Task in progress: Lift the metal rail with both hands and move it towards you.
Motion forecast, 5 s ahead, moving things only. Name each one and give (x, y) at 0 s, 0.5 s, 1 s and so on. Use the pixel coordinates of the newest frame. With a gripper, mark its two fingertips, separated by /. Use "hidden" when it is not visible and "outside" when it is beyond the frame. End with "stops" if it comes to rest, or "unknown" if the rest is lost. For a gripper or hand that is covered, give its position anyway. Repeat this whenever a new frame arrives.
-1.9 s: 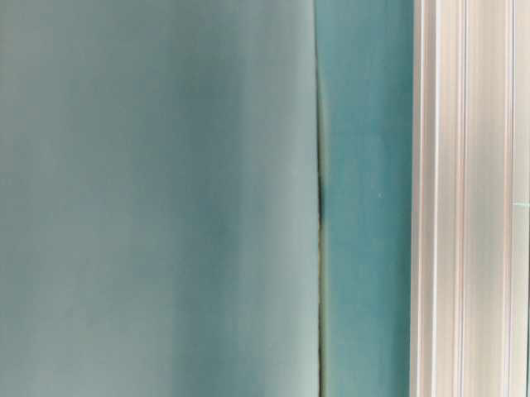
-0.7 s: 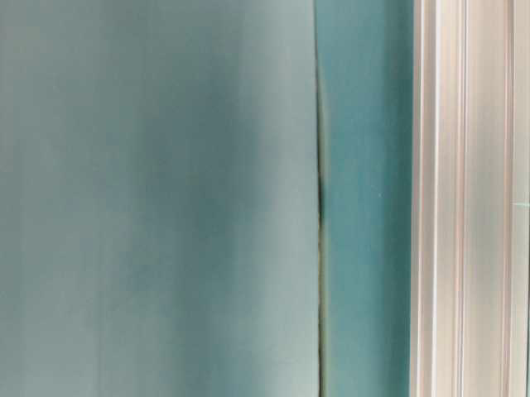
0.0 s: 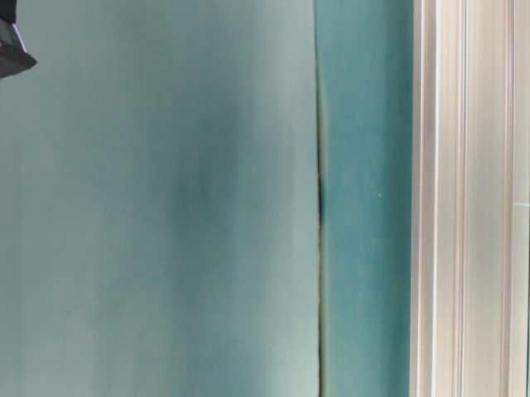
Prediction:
silver metal rail: (470, 202) (470, 202) (470, 202) (470, 202) (470, 202) (470, 202) (470, 202) (470, 202) (470, 202) (470, 202) (431, 207)
right gripper: outside outside outside outside outside outside (464, 0)/(432, 10) (464, 0)/(436, 6) (464, 0)/(443, 2) (464, 0)/(443, 2) (425, 0)/(408, 5)

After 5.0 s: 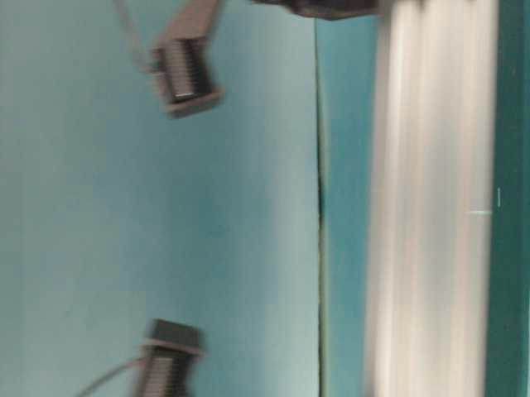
silver metal rail: (431, 207) (228, 207) hidden hidden hidden hidden (223, 207) (345, 208) (425, 202) (451, 202) (460, 202)
right gripper: (424, 0)/(407, 5) (209, 0)/(199, 0) outside outside outside outside (189, 0)/(179, 5) (328, 0)/(316, 8) (414, 0)/(398, 2) (439, 0)/(422, 0) (451, 0)/(433, 0)

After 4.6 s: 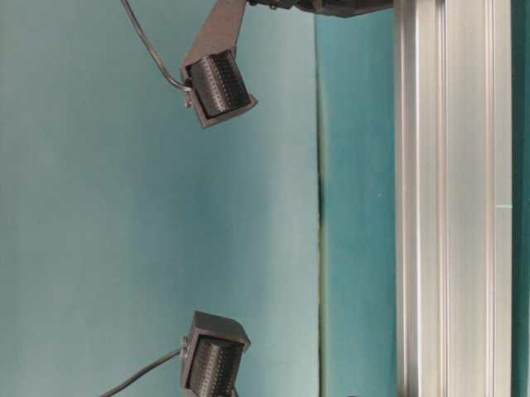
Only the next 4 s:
silver metal rail: (454, 203) (461, 202) (469, 202) stops
right gripper: (442, 0)/(425, 0) (453, 0)/(435, 0) (464, 0)/(445, 0) (464, 0)/(444, 1) (438, 4)/(415, 10) (406, 8)/(379, 22) (374, 12)/(343, 34) outside outside

